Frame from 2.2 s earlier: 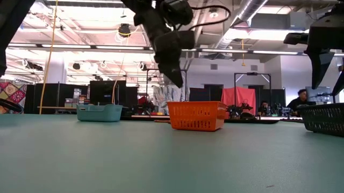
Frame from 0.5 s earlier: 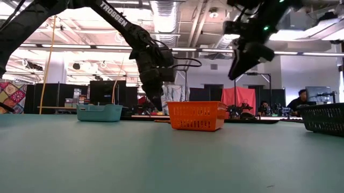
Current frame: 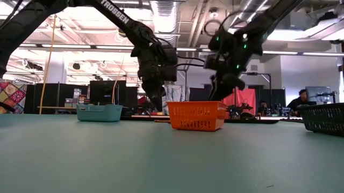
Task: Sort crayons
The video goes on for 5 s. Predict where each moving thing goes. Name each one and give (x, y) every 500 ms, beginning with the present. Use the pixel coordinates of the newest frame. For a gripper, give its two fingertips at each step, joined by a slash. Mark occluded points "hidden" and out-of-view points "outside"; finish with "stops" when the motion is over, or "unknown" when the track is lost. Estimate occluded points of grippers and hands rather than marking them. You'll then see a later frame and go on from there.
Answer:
gray crayon: hidden hidden hidden hidden hidden hidden (187, 79) (184, 77) (181, 72) (180, 70) (164, 75)
robot's left gripper: (162, 110)/(160, 108) (162, 112)/(160, 110) (163, 112)/(161, 110) (158, 112)/(156, 110) (153, 98)/(151, 96) (133, 94)/(130, 95) (162, 73)/(160, 74) (172, 70)/(171, 71) (170, 72)/(169, 73) (168, 72)/(168, 72) (160, 76)/(160, 76)
robot's right gripper: (209, 100)/(207, 99) (200, 119)/(198, 116) (193, 121)/(192, 120) (193, 123)/(193, 123) (193, 119)/(193, 119) (193, 103)/(193, 103) (196, 86)/(196, 86) (192, 77)/(192, 77) (188, 72)/(188, 72) (187, 70)/(186, 70) (192, 77)/(191, 75)

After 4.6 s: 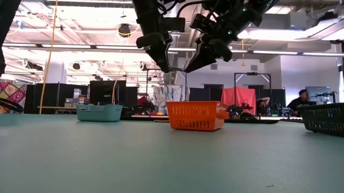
gray crayon: (180, 70) (161, 77) (157, 77) (150, 78) (133, 85) (116, 92) hidden hidden hidden hidden hidden
robot's left gripper: (168, 72)/(168, 72) (156, 77)/(156, 77) (154, 79)/(153, 79) (142, 76)/(142, 76) (106, 92)/(106, 92) (99, 98)/(99, 98) (96, 92)/(96, 93) (95, 92)/(94, 94) (119, 93)/(119, 92) (156, 86)/(154, 88) (159, 99)/(158, 101)
robot's right gripper: (187, 71)/(187, 70) (197, 80)/(195, 78) (202, 86)/(203, 84) (207, 90)/(210, 88) (219, 96)/(220, 94) (216, 95)/(218, 93) (214, 94)/(216, 92) (209, 91)/(211, 89) (200, 91)/(201, 90) (194, 109)/(195, 109) (188, 118)/(189, 118)

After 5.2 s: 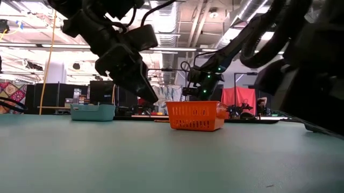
dark crayon: hidden hidden hidden hidden (233, 124) (242, 124) (251, 124) (258, 125) (262, 125) (264, 125) (261, 125)
robot's left gripper: (157, 101)/(155, 103) (158, 98)/(156, 100) (157, 99)/(154, 101) (154, 100)/(152, 104) (154, 100)/(151, 104) (153, 102)/(149, 106) (153, 102)/(148, 106) (153, 102)/(148, 106) (157, 99)/(154, 104) stops
robot's right gripper: (188, 122)/(189, 122) (190, 124)/(190, 124) (191, 123)/(191, 123) (199, 106)/(199, 106) (208, 91)/(208, 91) (217, 101)/(215, 101) (229, 101)/(220, 101) (254, 93)/(245, 92) (267, 115)/(258, 113) (267, 121)/(258, 118) (270, 130)/(262, 129)

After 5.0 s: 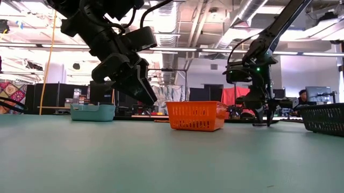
dark crayon: (261, 125) (261, 125) (262, 121) (280, 107) (306, 96) (323, 95) hidden hidden hidden hidden hidden
robot's left gripper: (156, 100)/(153, 104) (156, 100)/(153, 104) (156, 100)/(153, 104) (157, 99)/(153, 104) (157, 99)/(154, 104) (158, 100)/(154, 104) (163, 98)/(160, 101) (164, 96)/(161, 100) (164, 96)/(162, 101) (166, 88)/(166, 91) (154, 90)/(154, 91)
robot's right gripper: (271, 130)/(262, 129) (265, 129)/(265, 129) (263, 123)/(262, 123) (278, 105)/(278, 105) (305, 93)/(305, 93) (329, 89)/(329, 89) outside outside (323, 83)/(314, 83) (267, 59)/(261, 60) (257, 63)/(252, 64)

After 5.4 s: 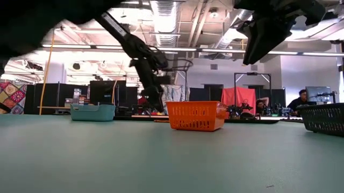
orange crayon: (164, 121) (164, 121) (164, 121) (163, 121) (166, 109) (186, 93) (208, 89) (207, 93) (195, 97) hidden hidden
robot's left gripper: (162, 108)/(161, 109) (163, 120)/(162, 121) (159, 124)/(158, 124) (157, 126)/(156, 126) (159, 113)/(159, 113) (179, 92)/(179, 92) (210, 83)/(210, 83) (210, 99)/(210, 99) (196, 95)/(197, 95) (190, 100)/(195, 98) (178, 61)/(180, 59)
robot's right gripper: (250, 63)/(245, 64) (250, 63)/(246, 63) (250, 63)/(245, 63) (249, 62)/(244, 63) (246, 63)/(242, 63) (272, 71)/(268, 70) (315, 60)/(308, 58) (332, 48)/(323, 47) (325, 47)/(317, 45) (320, 48)/(312, 46) (314, 44)/(308, 42)

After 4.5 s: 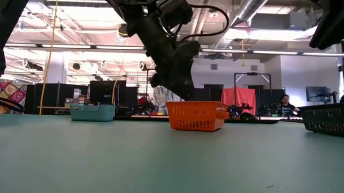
robot's left gripper: (190, 100)/(195, 98) (178, 61)/(180, 59) (136, 28)/(136, 26) (115, 32)/(113, 29) (107, 39)/(103, 35) (104, 49)/(101, 46) (89, 57)/(86, 54) (85, 61)/(81, 58) (85, 53)/(81, 50) (80, 50)/(75, 47) (81, 49)/(77, 47)
robot's right gripper: (320, 48)/(312, 46) (314, 44)/(308, 42) (292, 25)/(288, 23) (262, 23)/(258, 25) (240, 34)/(238, 37) (246, 41)/(244, 43) (258, 44)/(257, 46) (267, 47)/(266, 49) (268, 50)/(266, 51) (274, 49)/(272, 50) (274, 50)/(271, 51)

